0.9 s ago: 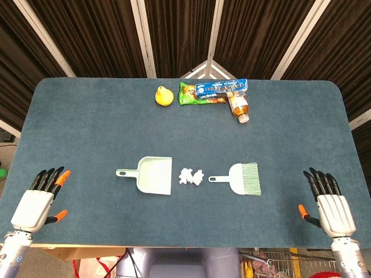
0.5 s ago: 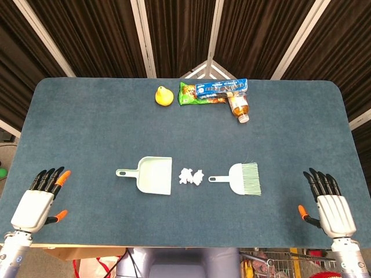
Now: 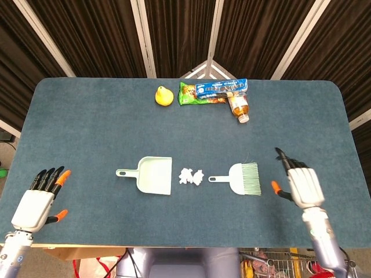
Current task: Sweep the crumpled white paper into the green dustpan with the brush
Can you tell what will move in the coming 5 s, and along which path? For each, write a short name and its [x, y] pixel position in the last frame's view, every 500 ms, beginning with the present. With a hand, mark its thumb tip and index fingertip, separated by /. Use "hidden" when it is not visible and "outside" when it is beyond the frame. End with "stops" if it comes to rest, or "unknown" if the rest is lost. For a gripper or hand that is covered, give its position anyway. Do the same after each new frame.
pale green hand brush: [238, 179] [238, 179] [238, 179] [238, 179] [238, 179] [232, 178] [226, 177] [222, 172] [222, 170] [223, 171] [219, 174]
left robot hand: [67, 211]/[70, 171] [68, 210]/[72, 170] [69, 210]/[72, 170] [70, 210]/[73, 170] [70, 210]/[73, 170] [70, 210]/[74, 170] [77, 203]/[83, 163] [94, 184]/[102, 152] [116, 181]/[121, 157] [125, 182]/[130, 160] [131, 183]/[136, 161]
right robot hand: [273, 182]/[276, 148] [233, 182]/[228, 161] [225, 184]/[222, 170] [224, 184]/[222, 171] [224, 185]/[221, 175] [218, 182]/[218, 172] [214, 175]/[214, 165] [215, 169]/[216, 157] [219, 167]/[220, 156] [220, 167]/[221, 156] [214, 171]/[215, 159]

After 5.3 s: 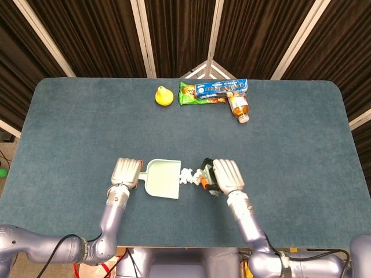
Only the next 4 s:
pale green hand brush: [212, 180] [184, 187] [185, 178] [199, 168] [230, 160] [255, 161] [245, 177] [231, 184] [231, 184]
crumpled white paper ball: [185, 176] [169, 173] [162, 172] [160, 172] stops
crumpled white paper ball: [197, 177] [173, 182] [161, 185] [156, 186] stops
left robot hand: [137, 184]/[141, 162] [140, 185]/[145, 163] [141, 186]/[145, 163] [139, 185]/[144, 158] [128, 183]/[134, 149] [108, 186]/[111, 149] [94, 194]/[95, 154] [81, 201]/[84, 161] [73, 208]/[77, 168]
right robot hand: [202, 178]/[202, 168] [173, 180]/[174, 170] [179, 171]/[182, 159] [198, 162]/[200, 149] [229, 156]/[231, 144] [250, 161]/[251, 151] [244, 182]/[243, 161] [257, 195]/[255, 160] [278, 203]/[279, 168]

